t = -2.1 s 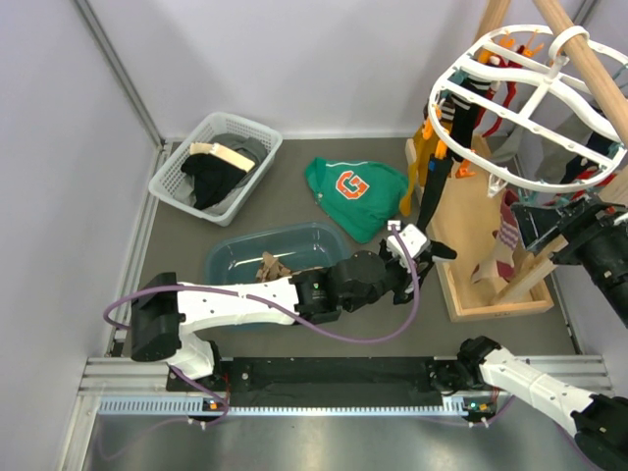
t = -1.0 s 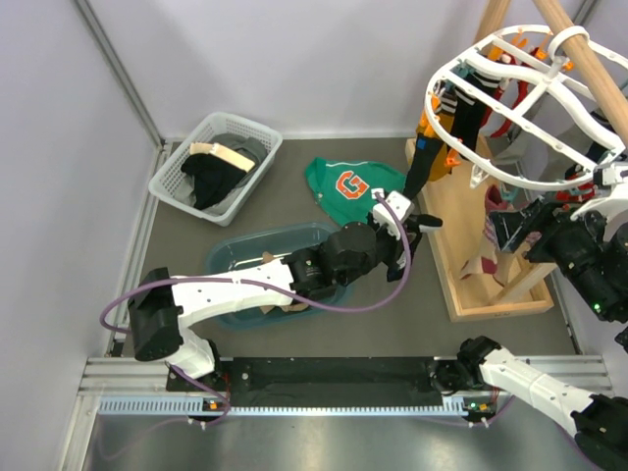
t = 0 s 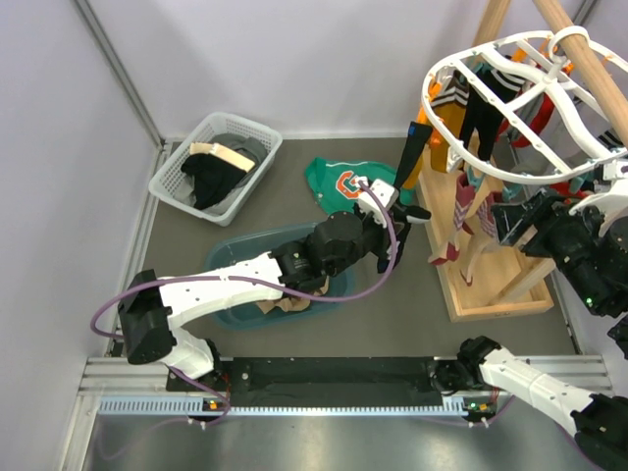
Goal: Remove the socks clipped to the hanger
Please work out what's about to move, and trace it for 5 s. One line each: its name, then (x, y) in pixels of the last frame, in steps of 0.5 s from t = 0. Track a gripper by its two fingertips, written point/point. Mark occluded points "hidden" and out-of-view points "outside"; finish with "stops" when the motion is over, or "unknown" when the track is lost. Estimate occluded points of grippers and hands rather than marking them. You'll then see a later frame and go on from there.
black sock with blue mark: (404, 188) (406, 186) (407, 183) (410, 180) (421, 175) (413, 175) stops
tan and maroon striped sock: (456, 222) (461, 223) (457, 222) (450, 220) (458, 223) (452, 216) (448, 217) (435, 209) (432, 212) (431, 216) (431, 220)
tan and maroon striped sock: (480, 235) (483, 237) (480, 238) (476, 236) (475, 234) (474, 233) (478, 235) (481, 232) (476, 233) (469, 232) (463, 229)
beige sock with red cuff: hidden hidden hidden (504, 230) (509, 230) (508, 228) (508, 228) (507, 227) (504, 224) (494, 224) (485, 222)
beige sock with red cuff: hidden hidden hidden hidden hidden hidden hidden (535, 221) (532, 220) (522, 222) hidden
robot's left gripper: (401, 223)/(401, 223) (403, 220)/(404, 221) (407, 214)/(409, 215) (402, 209)/(407, 212) (410, 209)/(432, 227) (441, 228)/(461, 247) (440, 238)/(440, 238) (441, 235)/(441, 235) (438, 236)/(438, 236) (440, 240)/(440, 240) (441, 242)/(441, 242)
robot's right gripper: (492, 202)/(523, 205) (488, 200)/(516, 202) (486, 194)/(511, 196) (484, 201)/(510, 202) (493, 199)/(493, 199) (494, 198)/(494, 198) (495, 200)/(495, 200) (509, 175)/(526, 178) (469, 168)/(494, 174) (445, 166)/(471, 174) (436, 162)/(460, 168)

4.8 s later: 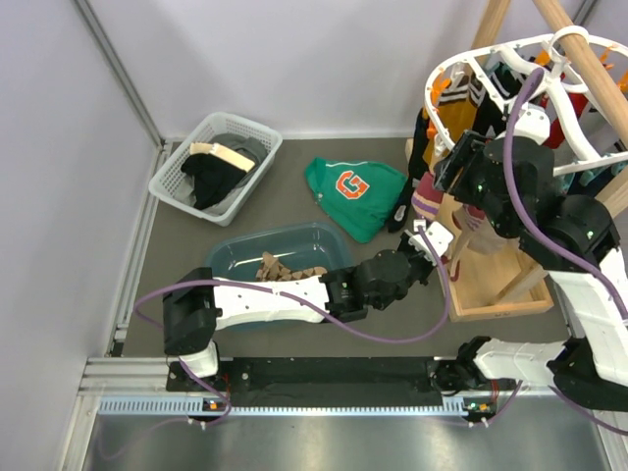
tan and maroon striped sock: (431, 219) (432, 222) (415, 241) (383, 254) (347, 264) (320, 278) (300, 279) (290, 275) stops
tan and maroon striped sock: (465, 230) (459, 228) (456, 228) (456, 229) (456, 228) (453, 225) (454, 227) (459, 228) (465, 227) (454, 222) (446, 221)
beige sock with red cuff: (488, 224) (480, 220) (479, 219) (480, 218) (479, 217) (475, 215) (476, 216) (483, 217) (493, 220) (499, 220) (504, 222)
navy Christmas sock: (584, 188) (579, 189) (576, 189) (574, 190) (572, 191) (568, 191) (569, 191) (576, 191) (588, 189) hidden hidden
robot's left gripper: (441, 241)/(441, 241) (440, 241)/(440, 241) (441, 242)/(441, 242) (398, 249)/(398, 249) (310, 253)/(313, 254) (295, 250)/(325, 255) (380, 225)/(407, 244) (430, 225)/(456, 250) (460, 236)/(469, 243) (444, 237)/(444, 237) (430, 240)/(430, 240)
robot's right gripper: (437, 164)/(463, 172) (436, 160)/(454, 165) (449, 160)/(449, 160) (450, 160)/(451, 160) (448, 158)/(448, 158) (445, 156)/(445, 156) (441, 155)/(441, 155) (440, 155)/(440, 155) (447, 155)/(447, 155) (460, 162)/(474, 165) (489, 178)/(513, 179)

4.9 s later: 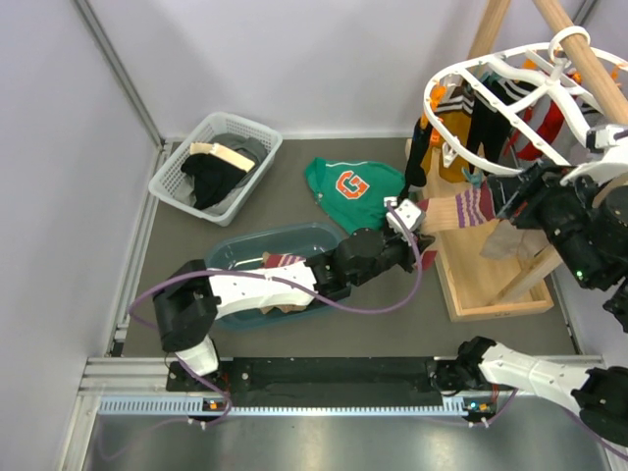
black sock with blue mark: (415, 172) (415, 171) (414, 170) (414, 167) (413, 163) stops
tan and maroon striped sock: (447, 221) (442, 223) (436, 225) (432, 227) (423, 226) (418, 226) (380, 267) (312, 280) (305, 285) (303, 291) (302, 291)
beige sock with red cuff: (504, 223) (501, 221) (498, 220) (489, 217) (472, 211) (464, 206) (465, 206) (467, 206) (463, 205) (459, 203) (469, 208)
beige sock with red cuff: (533, 224) (528, 222) (523, 221) hidden hidden hidden hidden hidden hidden (484, 210) (493, 211)
navy Christmas sock: hidden hidden hidden hidden (574, 201) (566, 203) (563, 203) (563, 203) (562, 204) (561, 204) hidden
robot's left gripper: (432, 237)/(432, 238) (427, 247)/(427, 247) (422, 248)/(422, 248) (422, 250)/(422, 250) (414, 250)/(414, 250) (415, 255)/(415, 255) (394, 252)/(394, 252) (310, 258)/(310, 258) (280, 260)/(312, 263) (331, 225)/(362, 240) (418, 214)/(443, 240)
robot's right gripper: (488, 174)/(511, 175) (478, 185)/(504, 185) (473, 186)/(506, 186) (458, 173)/(490, 174) (450, 168)/(483, 169) (447, 156)/(457, 156) (449, 151)/(458, 151) (447, 152)/(455, 152) (443, 154)/(451, 155) (435, 151)/(442, 151) (433, 148)/(440, 150)

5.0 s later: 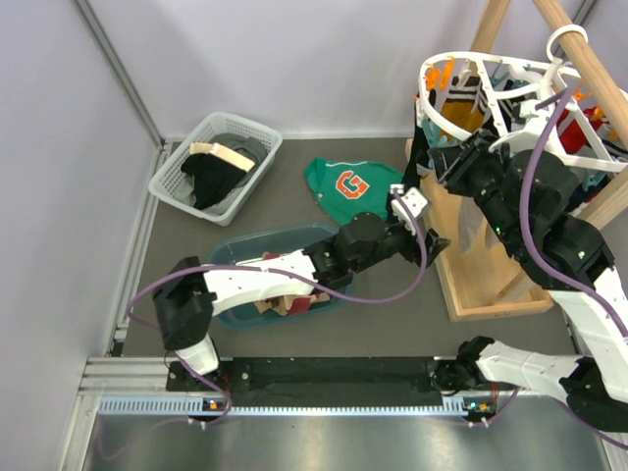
beige sock with red cuff: (470, 208) (469, 203) (467, 198) (462, 198) (456, 202) (452, 208) (445, 211) (445, 213) (444, 214) (426, 235) (360, 281)
beige sock with red cuff: (494, 211) (496, 211) (500, 211) (500, 213) (502, 213) (510, 216) (507, 216) (504, 214) (502, 213) (499, 212) (495, 212)
navy Christmas sock: hidden hidden hidden hidden (530, 225) (536, 226) (532, 227) (526, 225) (522, 224) (518, 224) (512, 225)
robot's left gripper: (424, 215)/(449, 241) (454, 213)/(479, 239) (464, 223)/(464, 223) (456, 224)/(456, 224) (440, 232)/(440, 232) (422, 241)/(422, 241) (413, 247)/(413, 247) (415, 256)/(415, 256) (417, 262)/(417, 262) (414, 264)/(414, 264) (369, 253)/(369, 253)
robot's right gripper: (434, 148)/(441, 150) (436, 149)/(442, 151) (439, 149)/(447, 152) (444, 150)/(450, 153) (441, 157)/(465, 164) (478, 171)/(509, 175) (479, 173)/(510, 177) (479, 162)/(504, 166) (477, 159)/(498, 163) (480, 158)/(489, 160) (475, 156)/(483, 157)

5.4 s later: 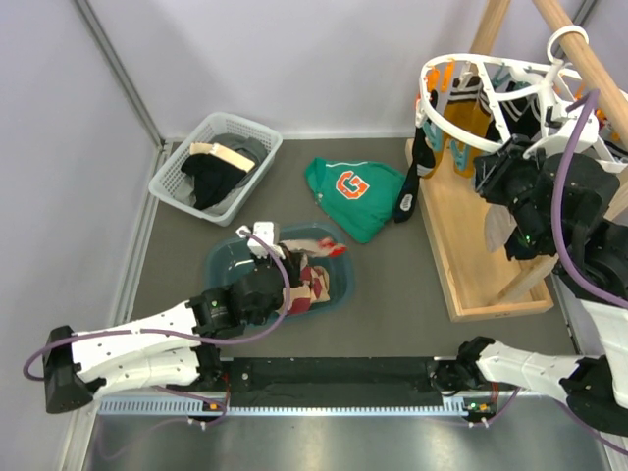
black sock with blue mark: (418, 159) (419, 159) (420, 157) (422, 153) (425, 148) (425, 149) (425, 151) (425, 155) (426, 155) (429, 150) (432, 146)
beige sock with red cuff: (309, 248) (295, 262) stops
beige sock with red cuff: (500, 214) (494, 213) (485, 210) (483, 208) (487, 208) (487, 209) (483, 211) (475, 212) (469, 212) (464, 215) (461, 218)
navy Christmas sock: (519, 227) (512, 227) (502, 228) (498, 227) (499, 227) (503, 229) (515, 231) (519, 232) (515, 235) (507, 234) (497, 230)
robot's left gripper: (301, 252)/(301, 252) (259, 280)/(284, 273) (302, 229)/(335, 233) (395, 211)/(425, 231) (446, 215)/(472, 242) (471, 225)/(475, 229) (450, 234)/(450, 234) (440, 238)/(440, 238) (430, 248)/(430, 248) (432, 252)/(432, 252) (434, 257)/(434, 257)
robot's right gripper: (479, 156)/(487, 158) (473, 154)/(481, 156) (454, 148)/(462, 150) (453, 143)/(459, 145) (454, 142)/(459, 145) (454, 142)/(459, 145) (471, 160)/(486, 166) (509, 172)/(532, 178) (503, 178)/(529, 183) (496, 175)/(519, 179) (485, 166)/(506, 170)

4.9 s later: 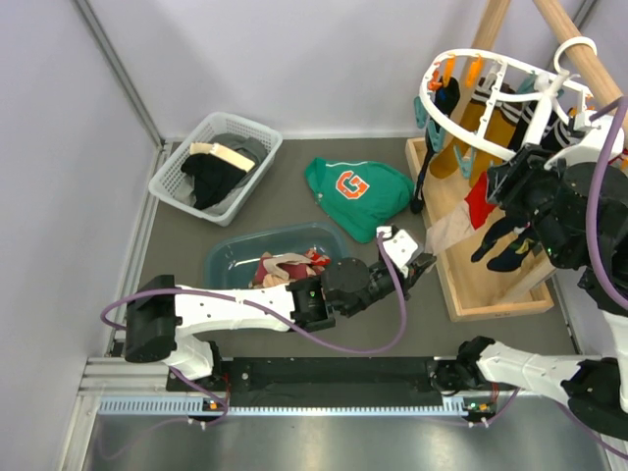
white round clip hanger: (523, 116) (523, 114) (523, 113) (523, 113) (523, 114) (521, 113) (519, 110) stops
black sock with blue mark: (432, 146) (432, 145) (434, 142) (432, 143) (432, 143) (433, 142) (435, 138) (436, 130) (436, 126) stops
beige sock with red cuff: (461, 218) (460, 219) (458, 218) (408, 254) (333, 257) (298, 261) (294, 261) stops
navy Christmas sock: (496, 231) (496, 229) (492, 226) (494, 227) (494, 228) (491, 225) (481, 221) (477, 217) (471, 215) (473, 216) (476, 217)
robot's left gripper: (434, 257)/(434, 257) (434, 258)/(434, 258) (433, 260)/(433, 260) (396, 259)/(396, 259) (298, 243)/(298, 243) (258, 277)/(269, 272) (260, 252)/(288, 241) (343, 217)/(375, 230) (418, 210)/(446, 237) (441, 215)/(459, 233) (451, 237)/(451, 237)
robot's right gripper: (489, 166)/(511, 171) (483, 164)/(503, 167) (493, 162)/(494, 162) (494, 161)/(495, 161) (491, 160)/(492, 160) (489, 157)/(489, 158) (472, 151)/(473, 151) (467, 141)/(467, 141) (460, 140)/(460, 141) (458, 142)/(459, 142) (463, 145)/(473, 150)

